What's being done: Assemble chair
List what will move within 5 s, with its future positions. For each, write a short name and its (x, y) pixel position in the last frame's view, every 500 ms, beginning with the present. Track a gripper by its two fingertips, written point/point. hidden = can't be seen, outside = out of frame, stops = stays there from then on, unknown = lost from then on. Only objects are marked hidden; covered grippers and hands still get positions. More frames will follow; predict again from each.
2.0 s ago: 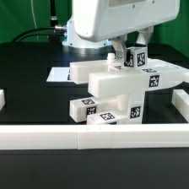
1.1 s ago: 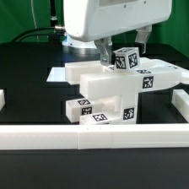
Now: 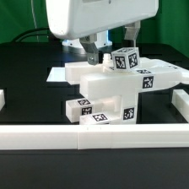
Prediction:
white cube nut with markers: (126, 59) (126, 59) (126, 59) (127, 59) (128, 60) (127, 61) (124, 62) (121, 62) stops
gripper: (99, 62)/(125, 52) (112, 65)/(138, 54) (113, 67)/(140, 56) (120, 67)/(136, 60) (122, 66)/(134, 62) (119, 67)/(135, 65) (117, 67)/(135, 65) (115, 67)/(130, 67) (117, 66)/(130, 67) (110, 66)/(145, 67) (105, 68)/(148, 65)

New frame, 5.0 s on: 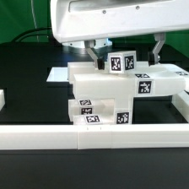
white cube nut with markers: (122, 62) (122, 62) (121, 62) (118, 62) (118, 63) (118, 63) (119, 64) (122, 64) stops
gripper: (105, 68)/(148, 65) (102, 71)/(141, 64) (105, 70)/(132, 65) (110, 69)/(126, 66) (110, 69)/(127, 68) (110, 69)/(126, 68) (112, 68)/(130, 69) (104, 67)/(142, 66) (102, 70)/(146, 66) (101, 70)/(141, 64) (104, 69)/(136, 64)

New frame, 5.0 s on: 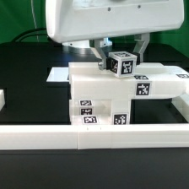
white cube nut with markers: (122, 64) (122, 64) (121, 65) (124, 65) (130, 65) stops
white chair assembly: (120, 91) (119, 91) (121, 92) (126, 92) (129, 92) stops
gripper: (104, 69)/(136, 64) (112, 68)/(130, 66) (112, 68)/(131, 67) (118, 67)/(134, 67) (118, 68)/(139, 68) (109, 66)/(151, 64) (110, 64)/(156, 61) (111, 66)/(154, 61) (112, 67)/(154, 61) (113, 71)/(142, 59) (120, 68)/(133, 62)

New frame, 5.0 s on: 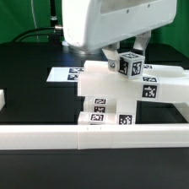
white cube nut with markers: (130, 65) (126, 66) (123, 66) (120, 66) (120, 66) (125, 66) (126, 67) stops
white chair assembly: (129, 92) (124, 92) (122, 92) (121, 92) (121, 92) (124, 92) stops
gripper: (120, 68)/(133, 62) (115, 68)/(130, 64) (112, 67)/(131, 65) (111, 67)/(130, 65) (115, 65)/(131, 66) (121, 65)/(134, 67) (109, 66)/(145, 67) (105, 67)/(149, 65) (107, 69)/(148, 65) (116, 69)/(135, 67) (117, 69)/(136, 68)

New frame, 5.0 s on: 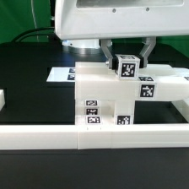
white cube nut with markers: (127, 67) (125, 67) (127, 67) (132, 68) (133, 68) (133, 68) (133, 68) (133, 68) (134, 68) (136, 68) (138, 68)
white chair assembly: (124, 92) (124, 92) (126, 91) (129, 92) (130, 92) (130, 92) (130, 92) (130, 92) (132, 92) (134, 92) (137, 92)
gripper: (117, 69)/(136, 68) (116, 68)/(136, 68) (120, 67)/(137, 69) (125, 67)/(143, 70) (115, 67)/(154, 70) (112, 70)/(156, 68) (111, 71)/(153, 67) (118, 70)/(146, 67) (123, 69)/(143, 68) (123, 69)/(142, 70) (131, 69)/(146, 70)

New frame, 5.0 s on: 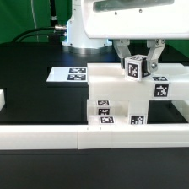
gripper: (131, 69)/(146, 70) (123, 69)/(159, 71) (119, 71)/(162, 70) (123, 72)/(168, 68) (122, 72)/(164, 68) (126, 71)/(168, 67) (123, 75)/(156, 64) (127, 73)/(146, 66) (129, 72)/(142, 67) (126, 71)/(143, 69) (127, 70)/(145, 70)

